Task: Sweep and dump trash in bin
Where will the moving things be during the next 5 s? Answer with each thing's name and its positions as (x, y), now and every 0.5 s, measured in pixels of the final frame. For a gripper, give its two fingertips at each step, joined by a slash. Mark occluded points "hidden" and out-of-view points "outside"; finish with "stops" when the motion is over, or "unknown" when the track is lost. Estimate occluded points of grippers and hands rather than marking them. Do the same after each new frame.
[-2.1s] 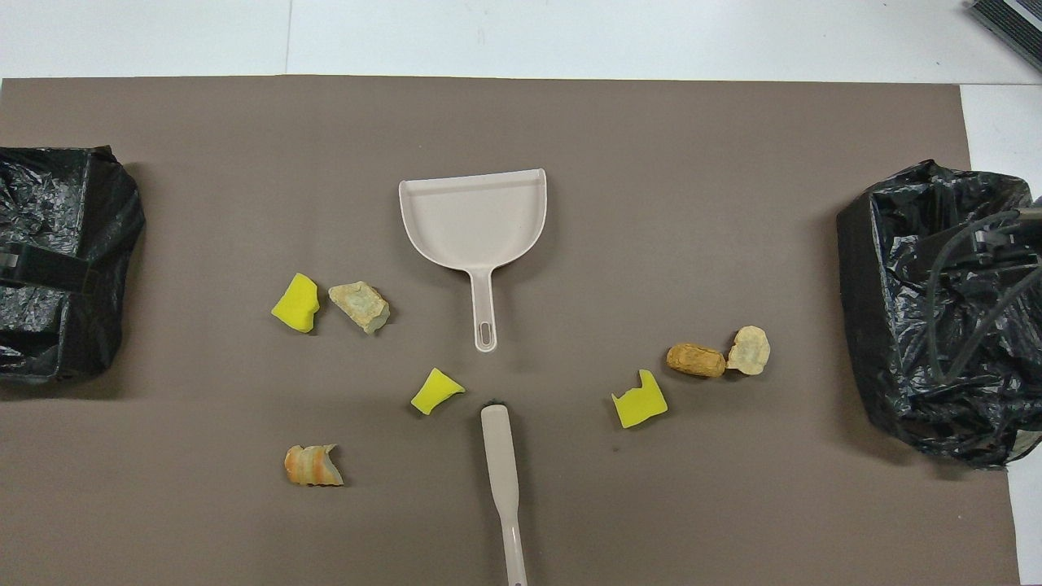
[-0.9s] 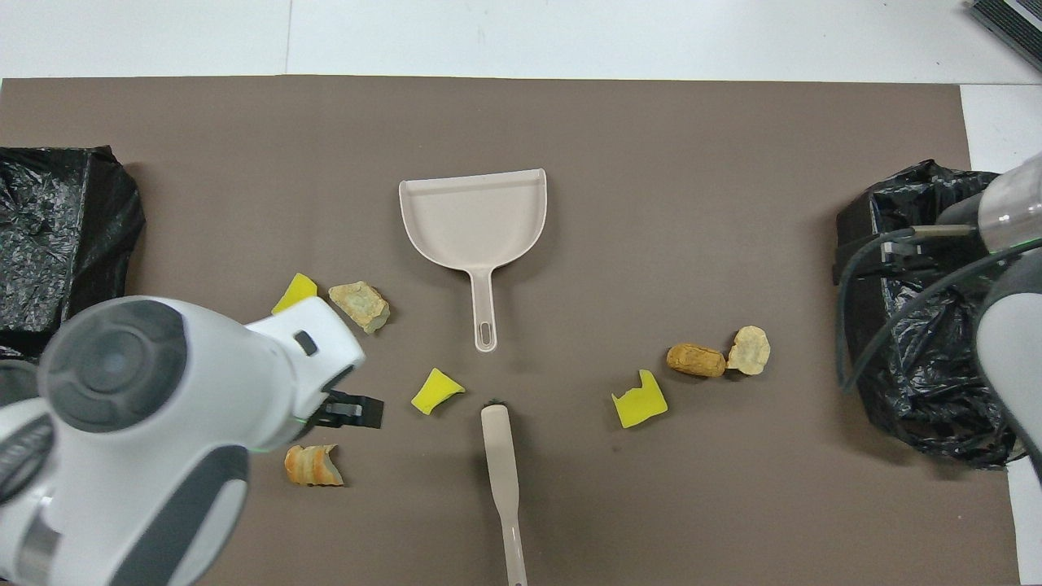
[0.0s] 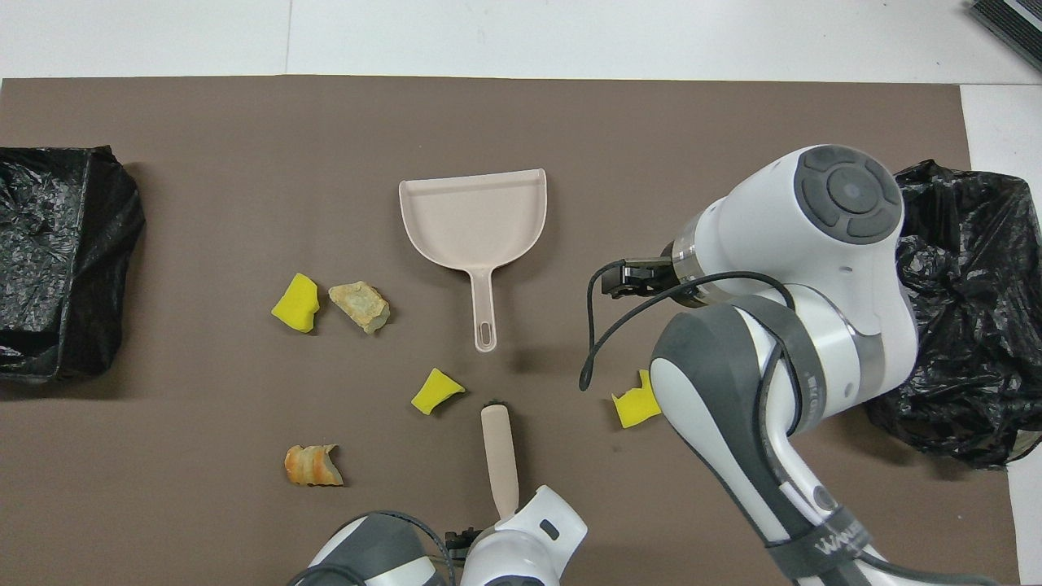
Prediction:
beige dustpan: (475, 236) (475, 236) (475, 236) (475, 236) (475, 236) (475, 236) (475, 236) (477, 233) (494, 218) (511, 249) (525, 312)
beige hand brush: (505, 495) (505, 495) (502, 490) (419, 483) (326, 438) (238, 366) (242, 311) (286, 337) (283, 401) (257, 462) (286, 491)
yellow sponge chunk: (296, 303) (296, 303) (296, 303) (296, 303) (296, 303) (296, 303) (296, 303) (330, 320) (353, 358) stops
croissant piece with pale side: (360, 306) (360, 306) (360, 306) (360, 306) (360, 306) (360, 306) (360, 306) (371, 306) (388, 314) stops
robot's left gripper: (539, 532)/(474, 533) (537, 559)/(484, 558) (512, 549)/(494, 548) (434, 557)/(414, 556) (310, 511)/(289, 512) (239, 423)/(218, 424) (238, 356)/(220, 354) (276, 383)/(260, 379) (269, 443)/(250, 440) (260, 512)/(239, 518) (315, 544)/(296, 554)
robot's right gripper: (688, 292)/(620, 290) (638, 294)/(574, 292) (564, 291)/(503, 285) (542, 299)/(482, 297) (521, 306)/(463, 311) (513, 314)/(462, 322) (515, 313)/(467, 320) (503, 317)/(483, 320) (555, 285)/(536, 294) (601, 289)/(590, 307) (629, 289)/(631, 310)

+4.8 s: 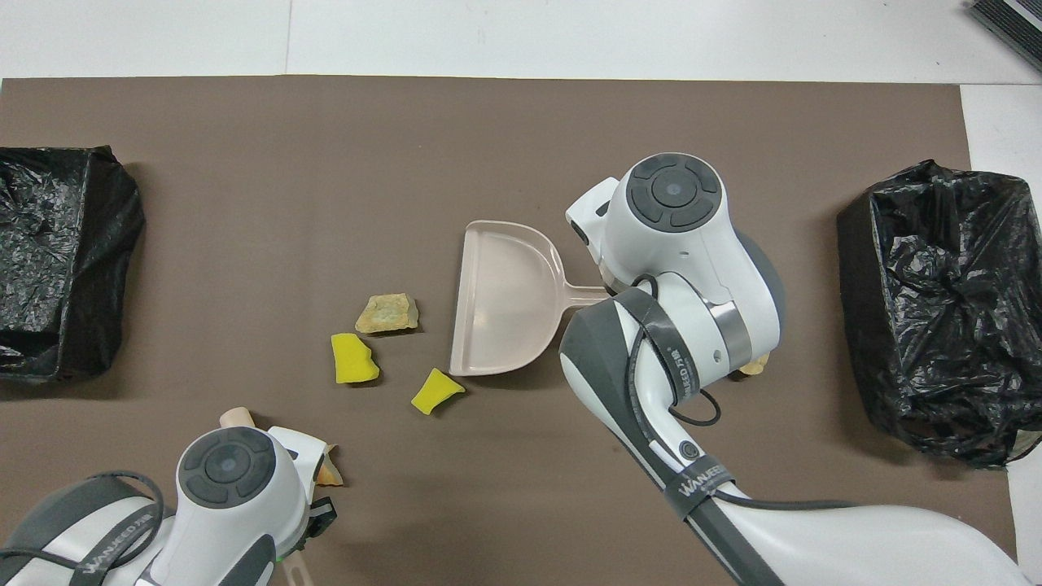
beige dustpan: (521, 298) (533, 344) (536, 365) (533, 372) (532, 373) (528, 375) (525, 377) (524, 378) (539, 372) (545, 360) (544, 345)
beige hand brush: (270, 500) (323, 471) (387, 424) (474, 434) (455, 386) (382, 298) (360, 297) (405, 379) (444, 397) (443, 410) (425, 411)
yellow sponge chunk: (353, 358) (353, 358) (390, 322) (425, 310) (433, 309) (433, 309) (434, 309) (488, 356) (520, 359) (531, 346) (530, 332)
small yellow sponge wedge: (436, 391) (439, 392) (454, 391) (533, 387) (552, 382) (544, 381) (539, 385) (539, 386) (554, 381) (564, 370) (563, 356)
croissant piece with pale side: (388, 314) (388, 314) (403, 288) (415, 282) (417, 282) (417, 282) (417, 282) (461, 342) (492, 348) (470, 330) (444, 320)
orange striped croissant piece: (313, 466) hidden hidden (526, 417) (526, 418) (514, 418) (507, 421) (508, 422) (523, 414) (533, 402) (530, 389)
robot's left gripper: (292, 539)/(273, 549) (358, 513)/(341, 524) (414, 451)/(398, 458) (480, 482)/(462, 484) (500, 452)/(481, 454) (368, 345)/(351, 340) (334, 333)/(319, 325) (375, 426)/(359, 418) (452, 458)/(434, 451) (441, 467)/(421, 464) (412, 456)/(392, 455)
robot's right gripper: (622, 287)/(620, 308) (635, 301)/(641, 322) (636, 319)/(642, 340) (634, 335)/(638, 356) (634, 338)/(638, 359) (632, 344)/(635, 365) (626, 362)/(626, 384) (627, 363)/(627, 384) (635, 356)/(636, 377) (656, 330)/(659, 350) (651, 324)/(654, 345)

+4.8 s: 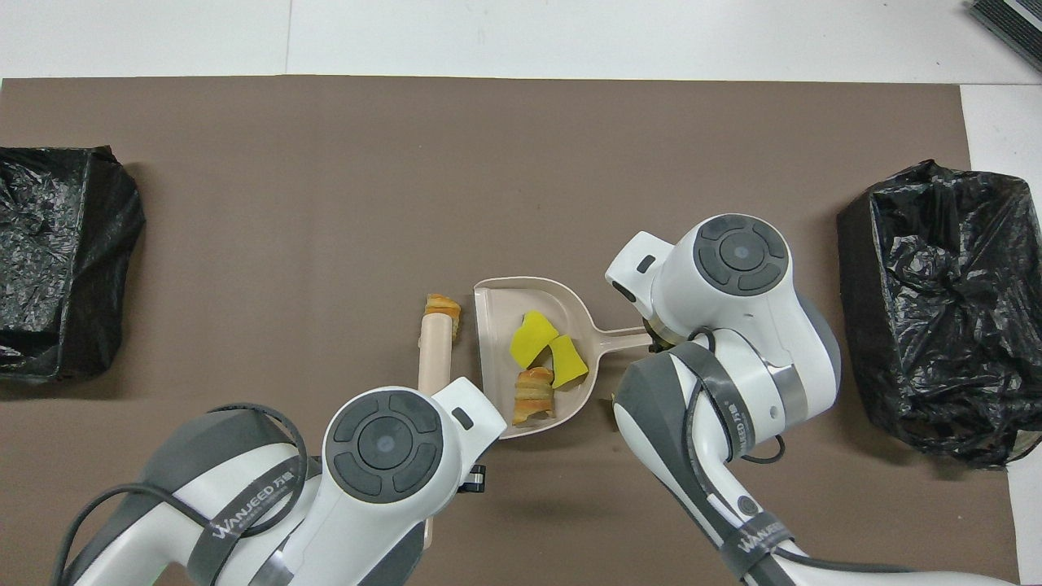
beige dustpan: (545, 352) (542, 338) (539, 326) (547, 329) (566, 330) (595, 319) (704, 292) (840, 290) (975, 293) (1009, 293) (1022, 300)
beige hand brush: (430, 423) (419, 397) (414, 374) (465, 388) (448, 392) (406, 464) (448, 534) (460, 548) (464, 549) (472, 541) (472, 537)
yellow sponge chunk: (532, 339) (526, 324) (523, 311) (542, 310) (562, 299) (590, 288) (696, 259) (829, 255) (963, 257) (1004, 259) (1014, 267)
small yellow sponge wedge: (567, 361) (559, 349) (553, 339) (565, 340) (587, 332) (616, 321) (725, 295) (861, 292) (997, 294) (1032, 295) (1039, 298)
croissant piece with pale side: (441, 319) (447, 321) (457, 324) (507, 341) (520, 335) (545, 325) (648, 297) (778, 293) (907, 294) (933, 298) (923, 308)
orange striped croissant piece: (534, 396) (525, 380) (518, 367) (534, 369) (553, 366) (582, 358) (686, 332) (818, 329) (950, 332) (994, 334) (1013, 342)
robot's left gripper: (436, 479)/(416, 478) (357, 410)/(338, 409) (410, 421)/(393, 417) (463, 438)/(445, 434) (449, 443)/(430, 440) (408, 514)/(387, 515) outside outside outside (508, 539)/(442, 543) (430, 389)/(367, 392)
robot's right gripper: (654, 324)/(657, 345) (652, 324)/(655, 345) (644, 313)/(643, 333) (648, 314)/(649, 334) (674, 300)/(677, 321) (700, 291)/(703, 312) (822, 260)/(826, 283) (983, 250)/(989, 274) outside outside outside

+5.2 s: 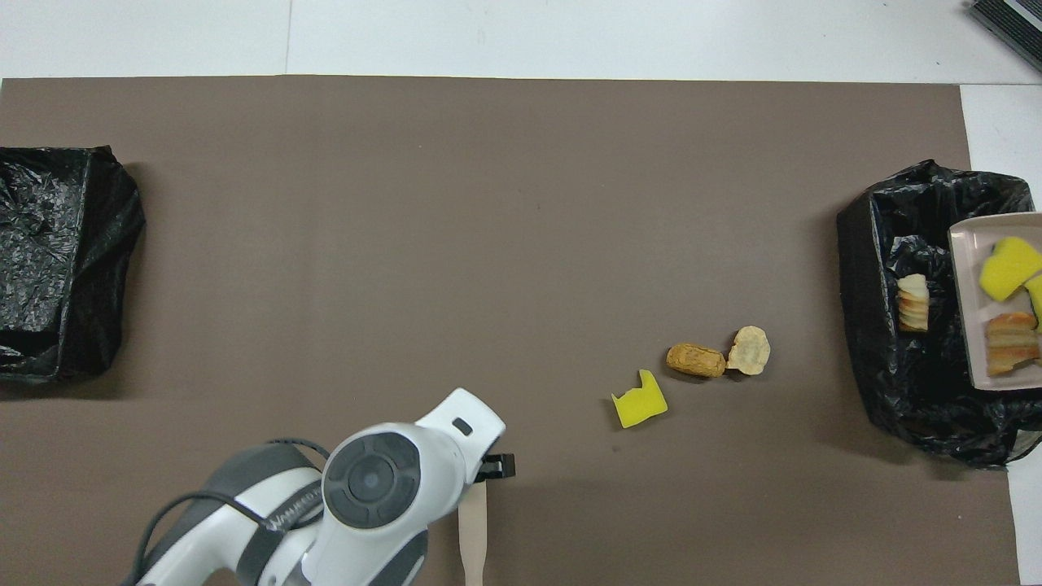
beige dustpan: (1024, 301) (1020, 301) (981, 288) (896, 268) (736, 239) (625, 240) (504, 258) (480, 259) stops
yellow sponge chunk: (1009, 269) (928, 272) hidden hidden hidden (928, 272) stops
small yellow sponge wedge: (1037, 296) (948, 322) hidden (948, 322) hidden hidden (948, 322) stops
orange striped croissant piece: (1013, 343) (920, 352) hidden (920, 352) hidden hidden (920, 352) stops
robot's left gripper: (373, 357)/(310, 357) (230, 285)/(160, 279) (100, 276)/(7, 265) (60, 298)/outside stops
robot's right gripper: outside outside outside (934, 280)/(926, 302) (769, 312)/(752, 325) (624, 342)/(603, 348) (522, 352)/(501, 354) (488, 354)/(468, 355) (500, 339)/(447, 338) (547, 322)/(481, 318) (673, 282)/(604, 289)

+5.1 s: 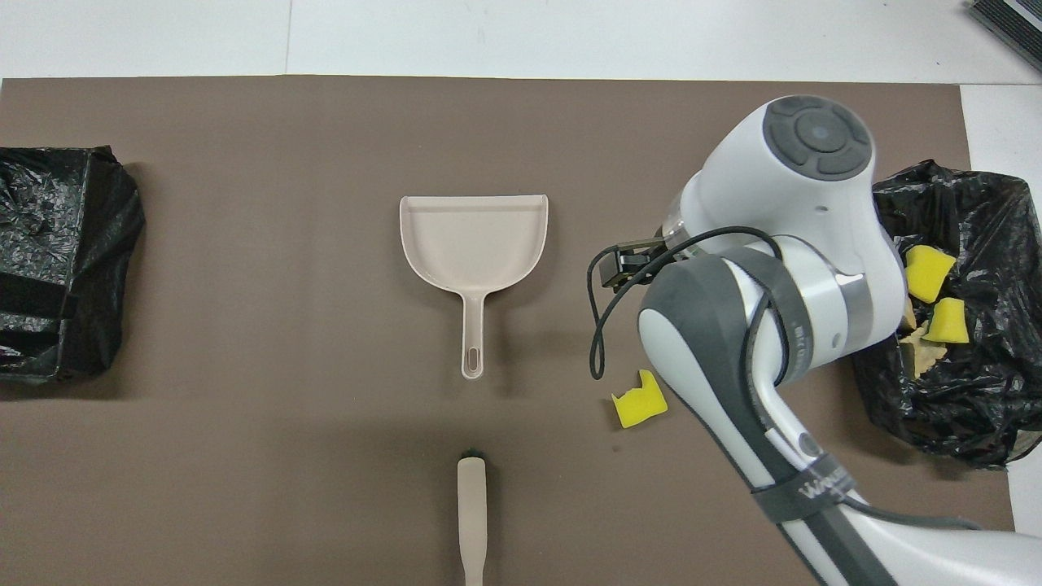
beige dustpan: (474, 264) (474, 264) (474, 264) (474, 264) (474, 264) (474, 264) (463, 249) (441, 246) (376, 295) (346, 334) (337, 366)
robot's left gripper: (61, 304)/outside (222, 309)/(130, 293) (435, 339)/(363, 335) (506, 342)/(444, 344) (499, 335)/(450, 337) (485, 338)/(464, 339) (463, 329)/(441, 327) (354, 339)/(335, 326) (269, 338)/(261, 317) (224, 366)/(222, 343) (221, 388)/(222, 365)
robot's right gripper: (687, 278)/(620, 284) (761, 281)/(689, 282) (784, 333)/(711, 333) (776, 379)/(705, 379) (745, 391)/(673, 387) (736, 391)/(664, 387) (699, 408)/(630, 409) (651, 445)/(583, 443) (556, 515)/(489, 507) (500, 575)/(440, 556) outside/(448, 580)

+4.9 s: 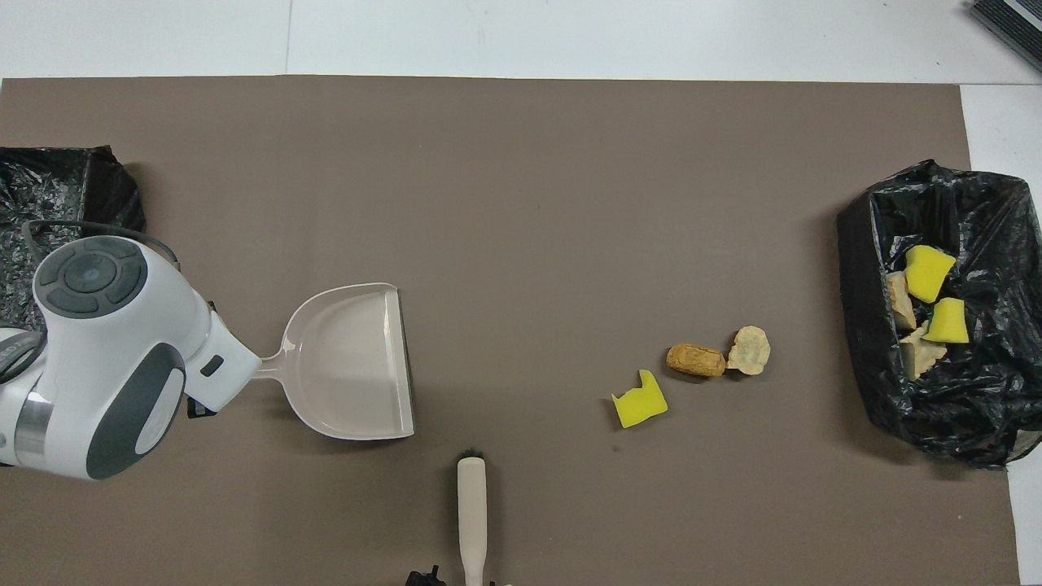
beige dustpan: (335, 363) (346, 382) (359, 383) (362, 383) (363, 383) (366, 381) (372, 378) (382, 375) (405, 386) (420, 395) (422, 396)
beige hand brush: (472, 537) (480, 539) (531, 467) (625, 410) (689, 378) (786, 367) (818, 388) (767, 409) (696, 430) (616, 446) (536, 458)
notched yellow sponge piece: (640, 400) (640, 400) (640, 400) (640, 400) (640, 400) (640, 400) (640, 400) (640, 400) (611, 407) (565, 419) (480, 407)
small brown bread roll: (695, 360) (695, 360) (695, 360) (695, 360) (695, 360) (695, 360) (695, 360) (682, 366) (638, 360) (590, 349) (559, 339)
small pale bread piece: (749, 350) (749, 350) (749, 350) (749, 350) (749, 350) (749, 350) (749, 350) (720, 367) (665, 376) (596, 383) (517, 385)
robot's left gripper: (220, 387)/(220, 364) (232, 394)/(234, 371) (247, 396)/(247, 373) (250, 397)/(250, 374) (251, 398)/(251, 375) (256, 399)/(256, 376) (259, 400)/(257, 377) (273, 404)/(270, 381) (298, 424)/(295, 401) (317, 433)/(312, 411) (317, 433)/(312, 411)
robot's right gripper: outside/(444, 578) (481, 583)/(464, 579) (538, 495)/(520, 491) (636, 437)/(617, 436) (741, 391)/(723, 393) (850, 403)/(832, 406) (851, 424)/(834, 427) (781, 436)/(764, 438) (700, 459)/(683, 457) (616, 471)/(600, 466) (530, 484)/(514, 479)

